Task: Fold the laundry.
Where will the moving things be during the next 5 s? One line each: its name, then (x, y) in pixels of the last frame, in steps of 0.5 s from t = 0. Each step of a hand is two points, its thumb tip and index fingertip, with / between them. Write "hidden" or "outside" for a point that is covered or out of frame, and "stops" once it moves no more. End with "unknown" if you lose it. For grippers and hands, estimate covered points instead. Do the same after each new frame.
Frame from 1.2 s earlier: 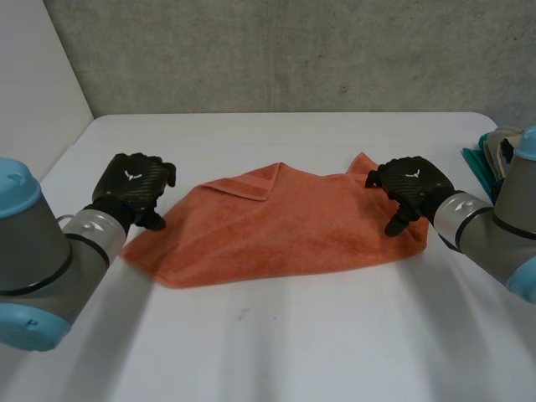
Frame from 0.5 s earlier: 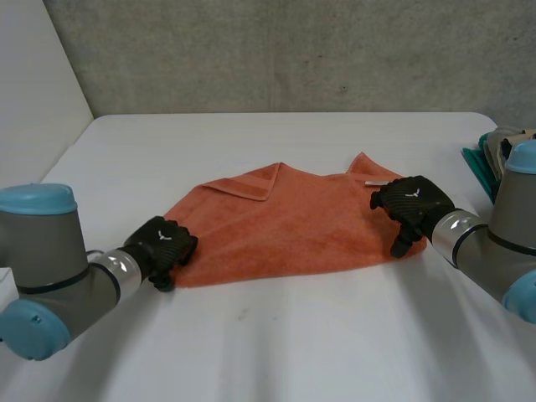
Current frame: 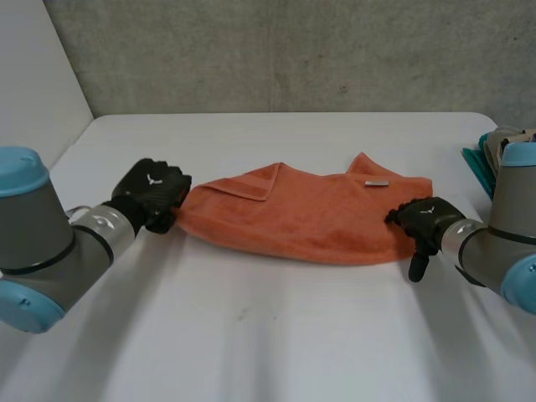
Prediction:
orange towel: (300, 214) (272, 209) (247, 216) (245, 201) (250, 208) (243, 229) (244, 202) (260, 216) (276, 187) (286, 56) (277, 183)
left robot hand: (171, 221)/(179, 205) (154, 174)/(157, 161) (149, 164)/(150, 151) (163, 139)/(165, 125) (159, 170)/(159, 155) (169, 209)/(170, 195) (161, 152)/(163, 136) (152, 169)/(155, 156) (145, 182)/(149, 173) outside (139, 224)/(148, 207)
right robot hand: (415, 278)/(387, 221) (430, 108)/(418, 86) (385, 217)/(372, 166) (369, 272)/(362, 242) (402, 161)/(391, 134) (312, 196)/(287, 131) (365, 245)/(344, 189) (396, 214)/(380, 182) (421, 188)/(409, 177) outside (406, 224)/(398, 211)

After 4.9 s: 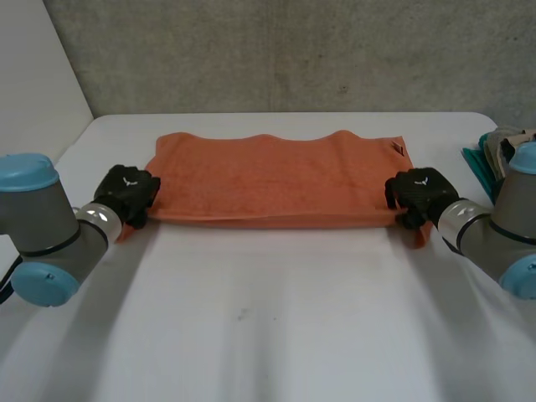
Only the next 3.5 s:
orange towel: (276, 181) (280, 189) (281, 196) (282, 203) (287, 213) (291, 222) (294, 222) (297, 223)
left robot hand: (141, 223)/(149, 206) (133, 227)/(142, 212) (120, 240)/(130, 220) (115, 252)/(129, 226) (121, 260)/(144, 225) (127, 269)/(160, 224) (117, 253)/(139, 223) (107, 238)/(117, 223)
right robot hand: (401, 220)/(392, 208) (428, 238)/(421, 223) (437, 245)/(431, 230) (444, 247)/(436, 232) (454, 247)/(442, 229) (463, 246)/(448, 226) (464, 250)/(448, 229) (464, 255)/(447, 233)

